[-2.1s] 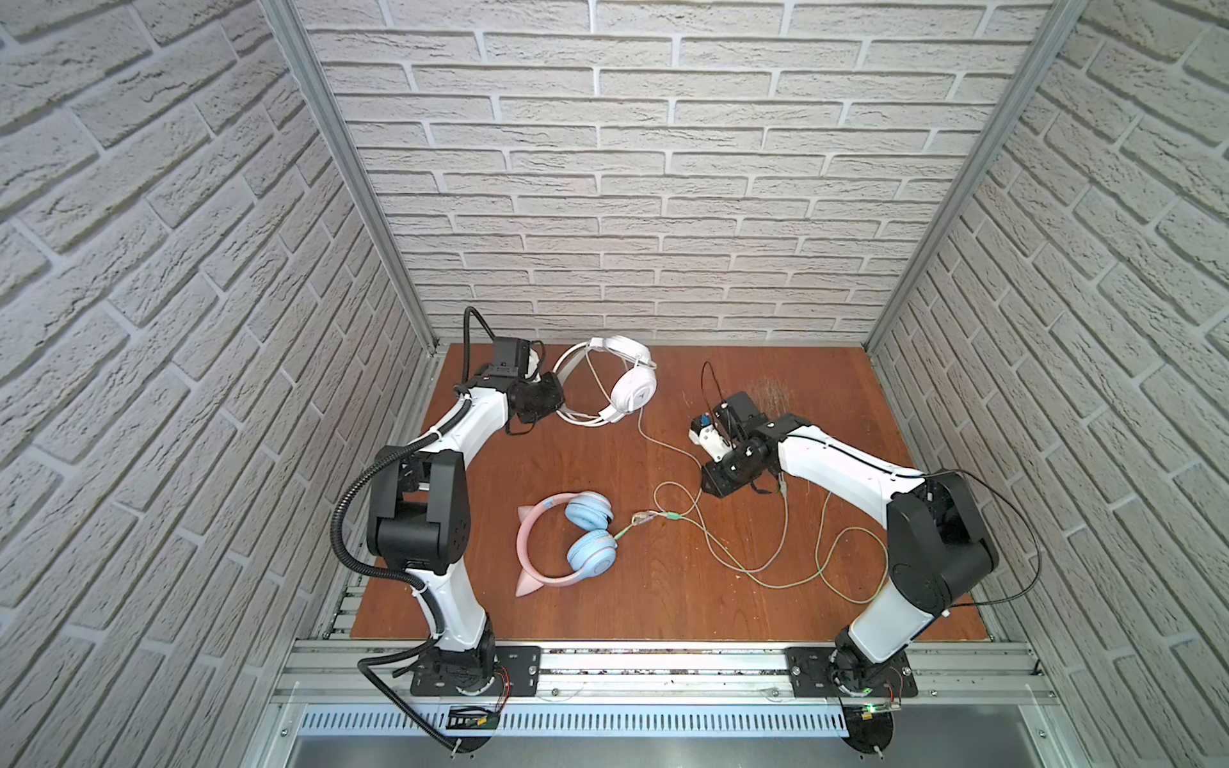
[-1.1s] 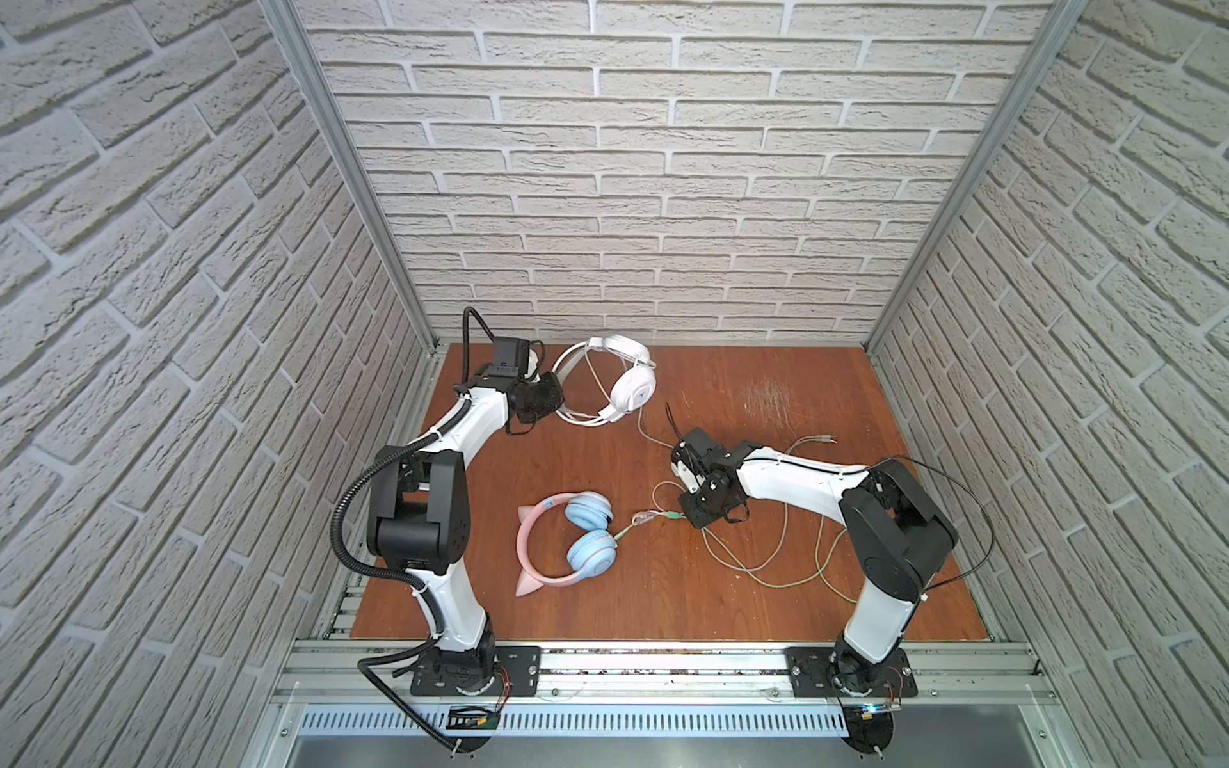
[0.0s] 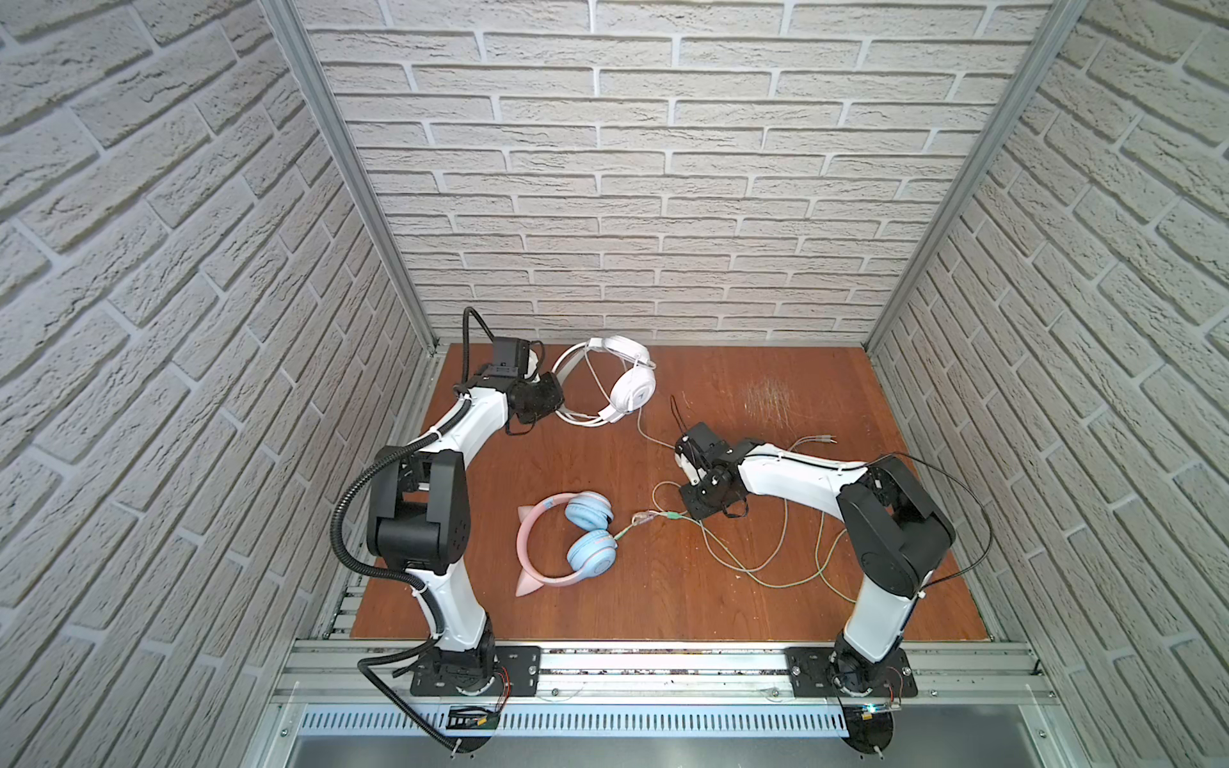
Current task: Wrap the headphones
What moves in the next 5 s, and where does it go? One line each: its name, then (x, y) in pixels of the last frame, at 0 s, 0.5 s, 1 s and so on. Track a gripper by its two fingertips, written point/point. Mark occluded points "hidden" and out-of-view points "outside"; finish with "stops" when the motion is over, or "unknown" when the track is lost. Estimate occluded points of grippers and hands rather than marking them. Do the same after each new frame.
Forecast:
white wired headphones: (607, 382) (604, 383) (602, 384) (597, 376) (616, 380) (634, 395) (645, 403) (646, 402) (635, 396) (623, 396) (610, 388)
left gripper: (561, 388)/(565, 397) (559, 388)/(563, 397) (557, 388)/(561, 397) (555, 384)/(559, 394) (572, 384)/(574, 394) (591, 391)/(591, 400) (604, 394)/(602, 403) (606, 393)/(604, 403) (597, 392)/(595, 402) (586, 393)/(584, 403) (574, 390)/(573, 400)
right gripper: (688, 511)/(691, 515) (696, 501)/(700, 505) (705, 492)/(709, 495) (701, 476)/(705, 480) (680, 442)/(682, 447) (706, 373)/(708, 379) (712, 364)/(714, 370) (700, 395)/(702, 400) (690, 425)/(694, 429) (723, 448)/(725, 454) (738, 465)/(742, 471)

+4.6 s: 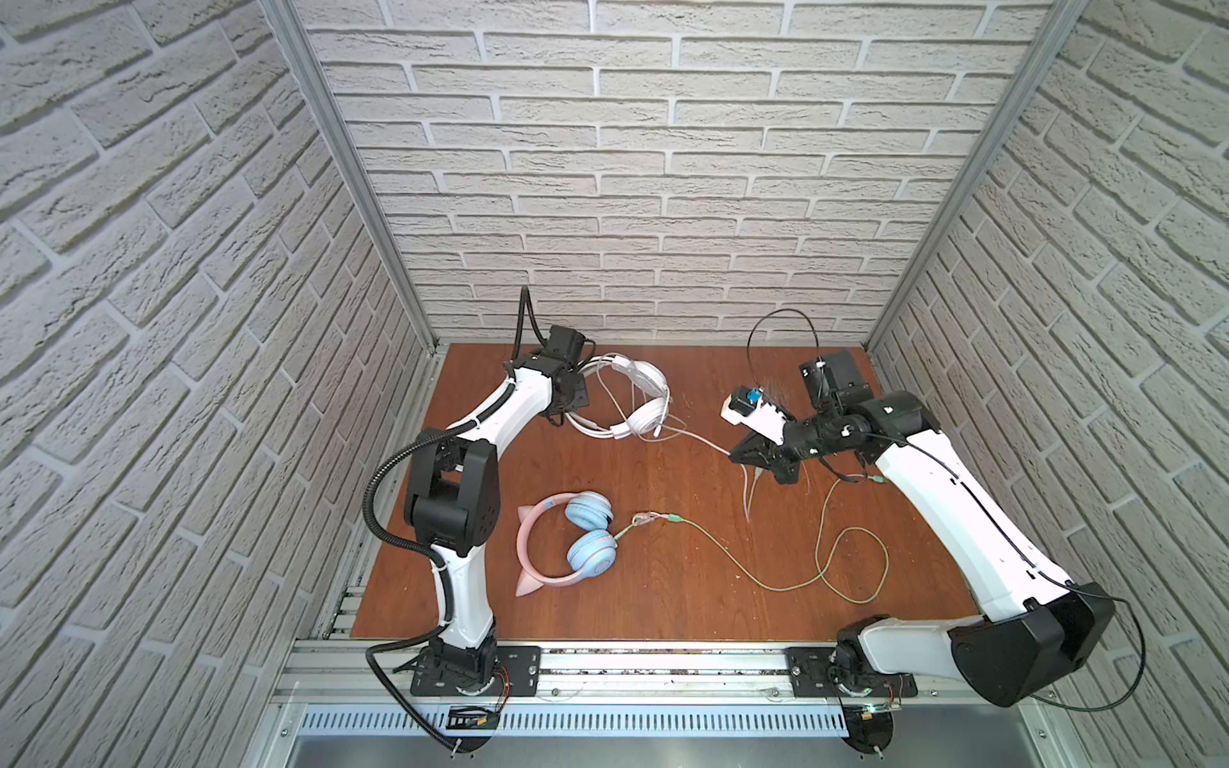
white wired headphones: (620, 396) (608, 386) (602, 383) (601, 385) (601, 386) (601, 387) (601, 388) (604, 391) (620, 390) (634, 394) (645, 411)
left gripper: (584, 394)/(582, 403) (571, 389)/(571, 399) (566, 388)/(566, 398) (566, 390)/(566, 399) (566, 390)/(566, 399) (566, 390)/(566, 399) (566, 390)/(566, 399) (569, 391)/(569, 401) (583, 390)/(583, 399) (597, 391)/(596, 401) (610, 401)/(606, 410)
right gripper: (730, 453)/(732, 459) (741, 468)/(744, 474) (745, 470)/(749, 476) (745, 462)/(749, 468) (714, 485)/(718, 491) (705, 496)/(709, 502) (702, 494)/(705, 500) (702, 485)/(706, 490) (685, 474)/(687, 480) (680, 478)/(682, 483) (686, 444)/(688, 450)

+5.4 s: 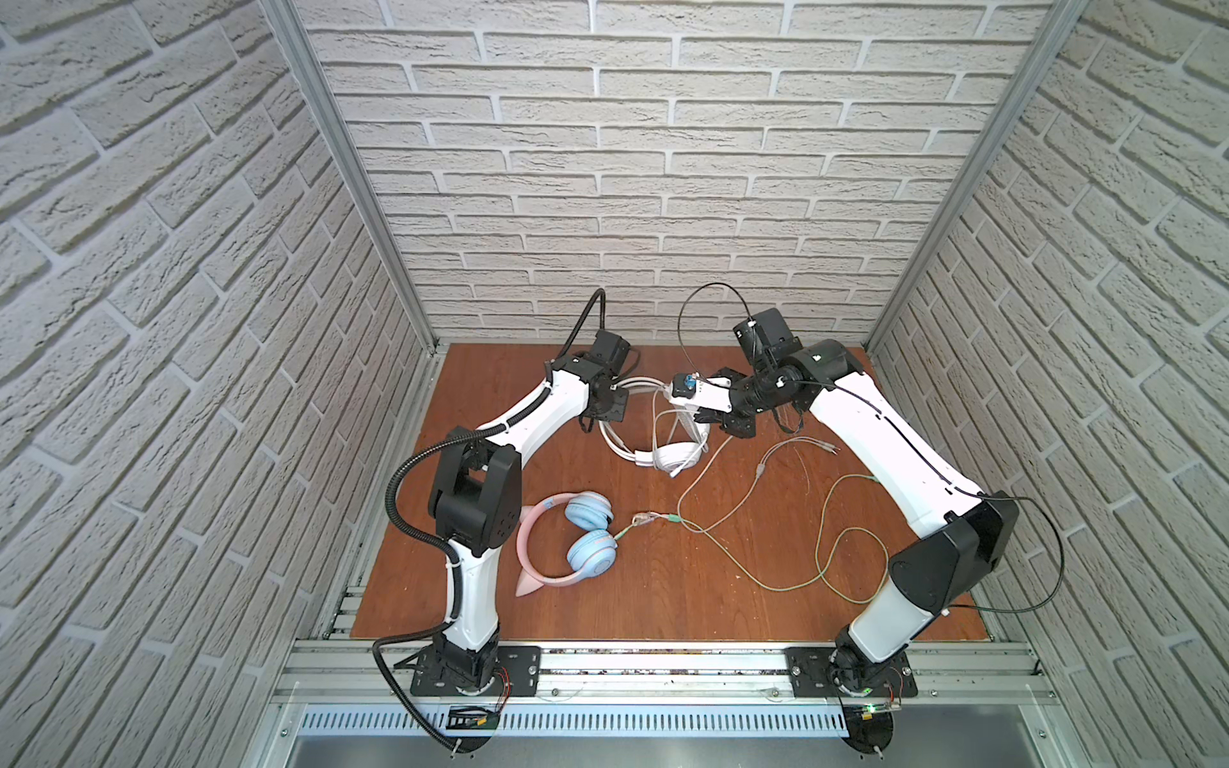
white wired headphones: (655, 426) (660, 444) (666, 452) (663, 440) (661, 428) (649, 413) (637, 398) (627, 386) stops
left gripper: (620, 409)/(614, 419) (623, 420)/(616, 428) (630, 426)/(621, 434) (622, 419)/(616, 427) (614, 411)/(611, 420) (601, 403)/(600, 412) (588, 394)/(589, 404) (577, 388)/(579, 397) stops
right gripper: (695, 413)/(697, 419) (706, 406)/(708, 412) (704, 401)/(708, 406) (709, 420)/(713, 426) (714, 440)/(718, 445) (718, 457)/(722, 463) (723, 474)/(726, 480) (725, 488)/(729, 493) stops

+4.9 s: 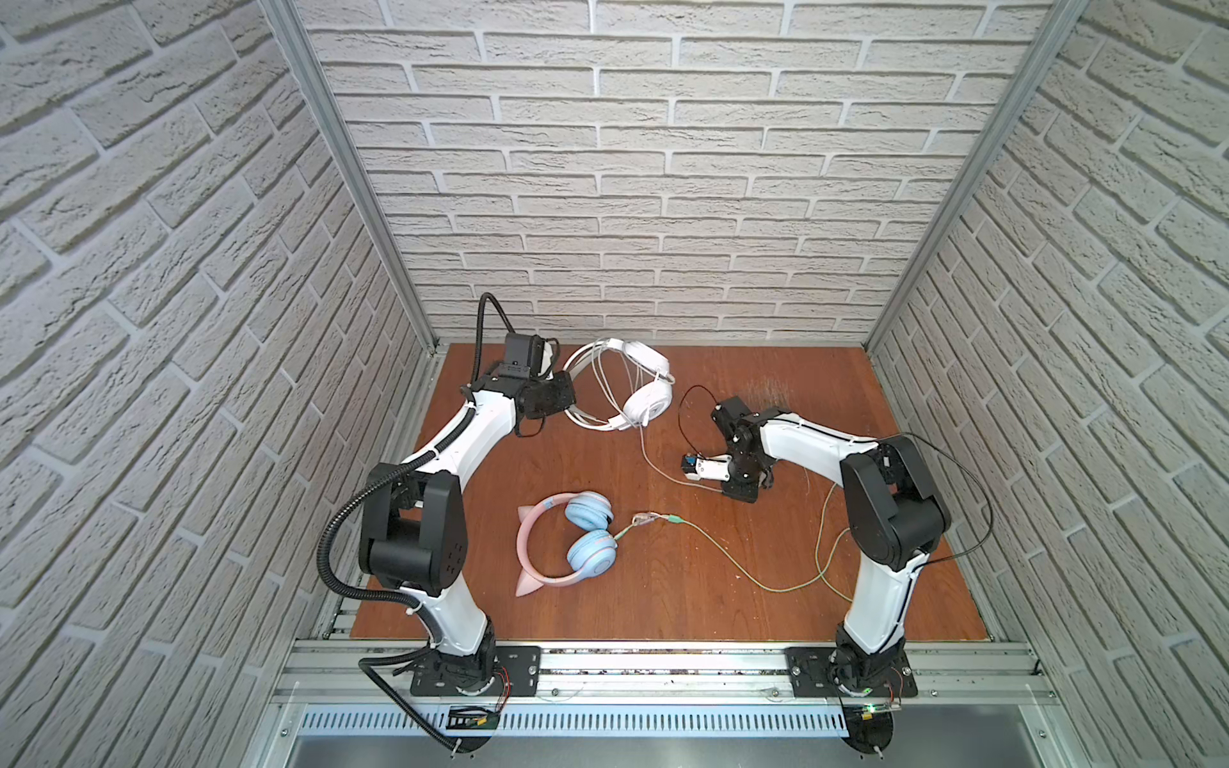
white wired headphones: (620, 386) (615, 388) (614, 392) (631, 404) (647, 419) (659, 428) (670, 438) (675, 441) (671, 439) (667, 435) (664, 429)
left gripper: (572, 388)/(574, 397) (572, 389)/(573, 399) (576, 391)/(576, 401) (595, 398)/(593, 408) (612, 406)/(608, 416) (621, 413)/(616, 421) (630, 419)/(624, 427) (633, 422)/(627, 431) (629, 422)/(623, 432) (623, 420)/(618, 430) (618, 419)/(614, 428)
right gripper: (724, 492)/(728, 497) (723, 490)/(727, 496) (720, 483)/(724, 489) (712, 451)/(714, 456) (711, 418)/(713, 424) (714, 405)/(716, 411) (718, 392)/(719, 398) (720, 402)/(723, 408) (718, 416)/(722, 421) (727, 440)/(731, 445) (736, 462)/(740, 468)

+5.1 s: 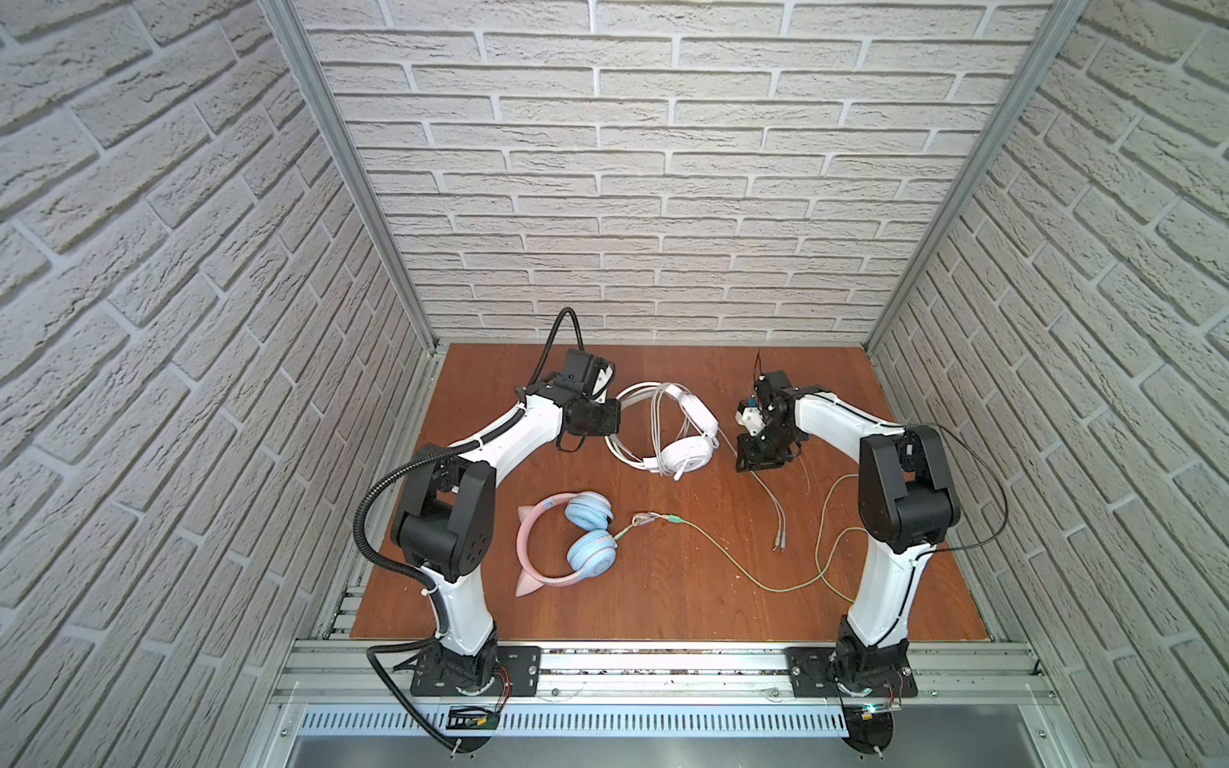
white wired headphones: (664, 428) (656, 422) (650, 421) (648, 422) (644, 417) (640, 414) stops
left gripper: (618, 419)/(614, 428) (611, 413)/(609, 423) (606, 411)/(604, 421) (604, 412)/(602, 422) (599, 411)/(597, 420) stops
right gripper: (737, 465)/(741, 470) (737, 470)/(740, 476) (739, 474)/(743, 480) (748, 479)/(752, 485) (732, 493)/(736, 499) (711, 508)/(715, 514) (725, 486)/(729, 491) (722, 520)/(726, 525) (715, 525)/(719, 530) (707, 521)/(711, 526) (701, 513)/(705, 519)

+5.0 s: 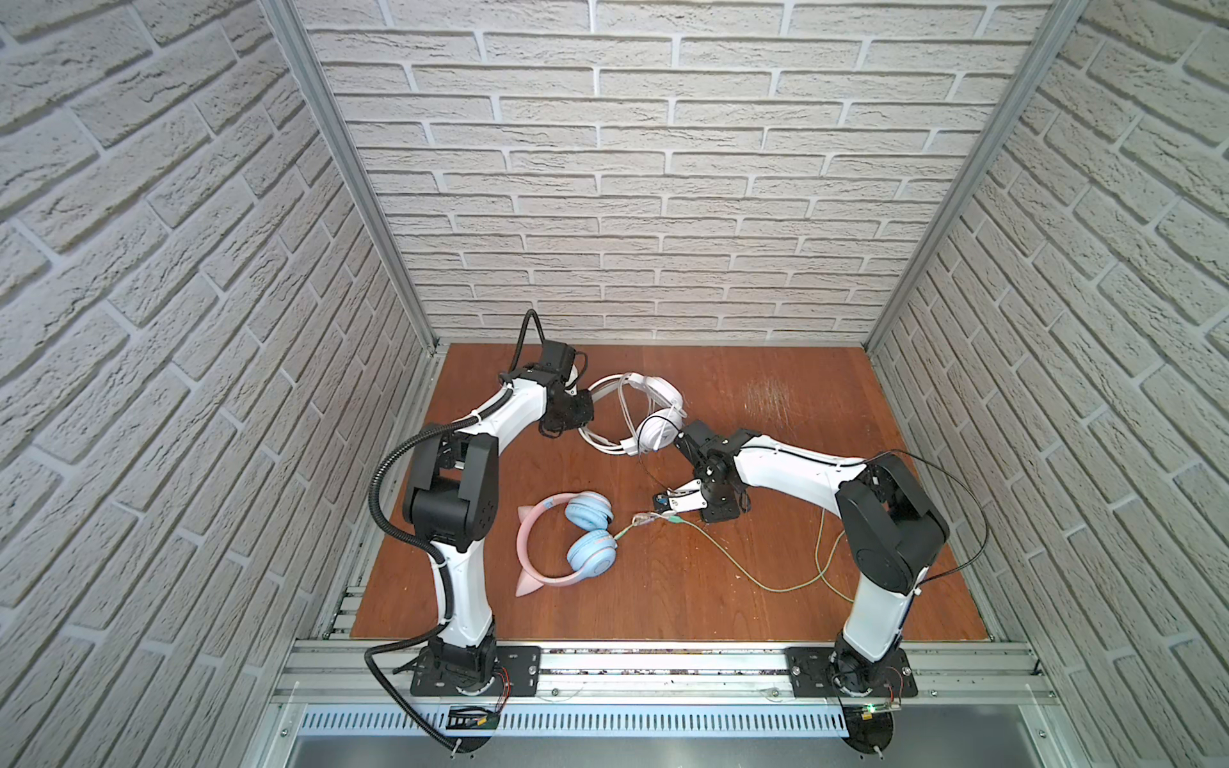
white wired headphones: (634, 415) (634, 415) (636, 414) (639, 413) (641, 413) (658, 420) (676, 429) (698, 445) (712, 455) stops
left gripper: (590, 409)/(588, 419) (590, 409)/(588, 419) (593, 408)/(591, 418) (596, 408)/(594, 417) (599, 407)/(597, 417) (617, 416)/(614, 425) (636, 425)/(632, 434) (657, 438)/(651, 446) (672, 446)/(664, 454) stops
right gripper: (701, 513)/(705, 518) (705, 515)/(709, 520) (696, 510)/(700, 516) (687, 506)/(691, 511) (678, 501)/(682, 507) (660, 471)/(664, 477) (651, 445)/(655, 451) (678, 432)/(682, 438) (697, 427)/(701, 432) (701, 432)/(706, 438) (703, 436)/(709, 442)

